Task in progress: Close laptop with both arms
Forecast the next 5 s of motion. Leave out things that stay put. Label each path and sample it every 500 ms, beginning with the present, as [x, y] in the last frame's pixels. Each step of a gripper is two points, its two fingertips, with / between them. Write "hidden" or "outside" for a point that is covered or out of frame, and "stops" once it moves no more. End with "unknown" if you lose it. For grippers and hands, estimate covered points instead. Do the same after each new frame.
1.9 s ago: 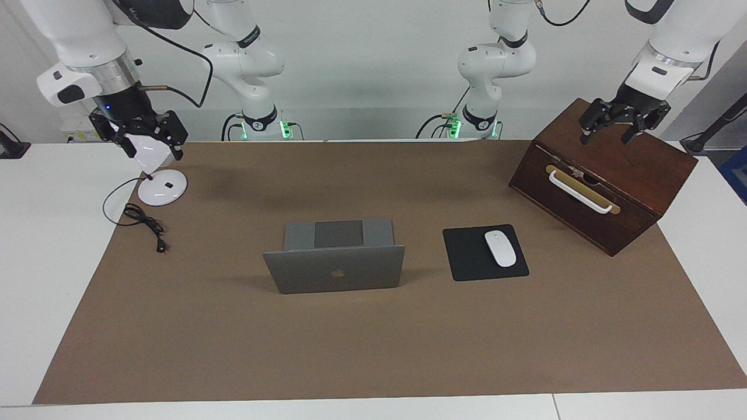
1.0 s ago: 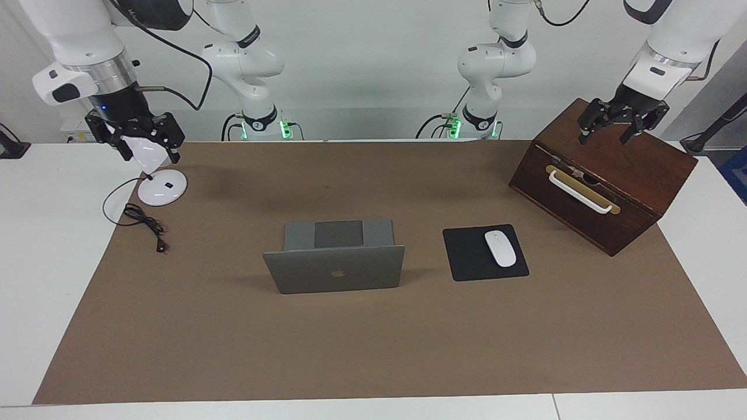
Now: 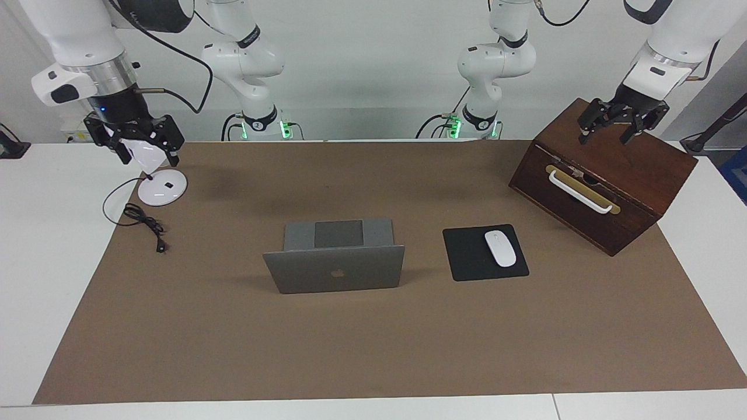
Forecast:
robot's left gripper: [584, 140]/[622, 140] [588, 143]/[615, 142] [599, 145]/[599, 145] [592, 149]/[592, 149] [551, 173]/[552, 173] [501, 180]/[502, 180] [454, 182]/[454, 182] [419, 203]/[419, 203] [405, 214]/[405, 214] [393, 222]/[393, 222] [384, 229]/[385, 229]
robot's right gripper: [129, 162]/[173, 165] [128, 162]/[173, 165] [128, 162]/[173, 165] [129, 169]/[161, 171] [127, 192]/[128, 192] [118, 229]/[118, 229] [115, 290]/[116, 290] [192, 306]/[193, 306] [242, 300]/[243, 300] [302, 288]/[302, 288] [319, 278]/[319, 278]

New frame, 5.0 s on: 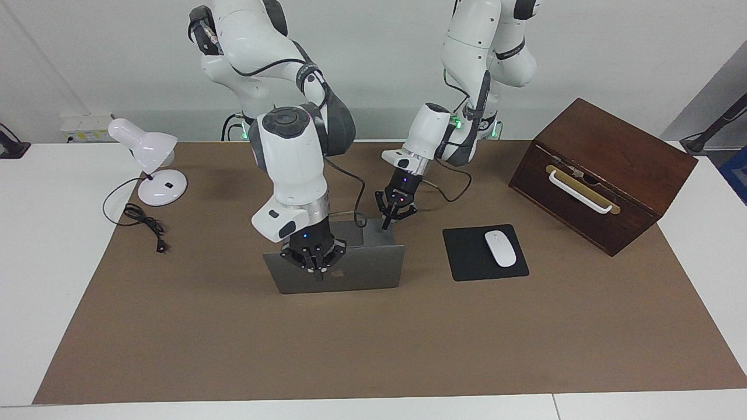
robot's right gripper: [319, 278]/[319, 278] [327, 254]/[327, 254] [320, 242]/[320, 242] [323, 236]/[323, 236] [323, 238]/[323, 238] [323, 241]/[323, 241] [324, 243]/[325, 243] [326, 243]/[327, 243] [326, 244]/[326, 244] [326, 245]/[326, 245] [305, 244]/[305, 244]

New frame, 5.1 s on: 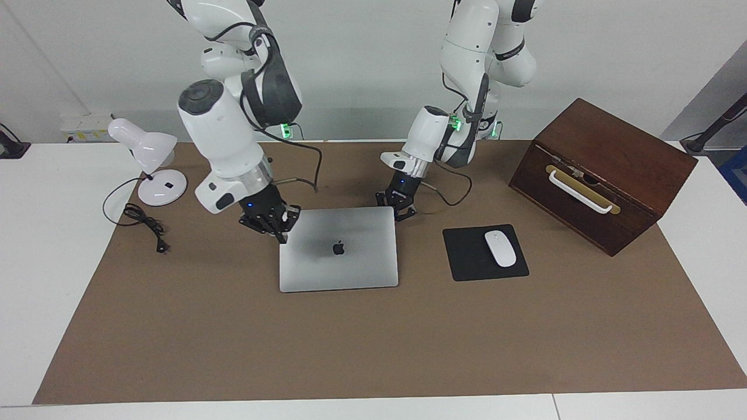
robot's left gripper: [385, 230]/[385, 231] [385, 231]/[386, 231] [387, 231]/[387, 231] [396, 221]/[396, 221] [408, 202]/[409, 202] [445, 182]/[445, 182] [476, 171]/[487, 173] [505, 163]/[539, 165] [536, 154]/[571, 154] [570, 144]/[606, 141] [564, 160]/[599, 157]
robot's right gripper: [286, 242]/[286, 242] [205, 216]/[225, 214] [138, 191]/[183, 189] [126, 178]/[172, 179] [128, 165]/[174, 166] [140, 160]/[186, 160] [148, 161]/[193, 161] [150, 162]/[194, 163] [147, 163]/[190, 164] stops

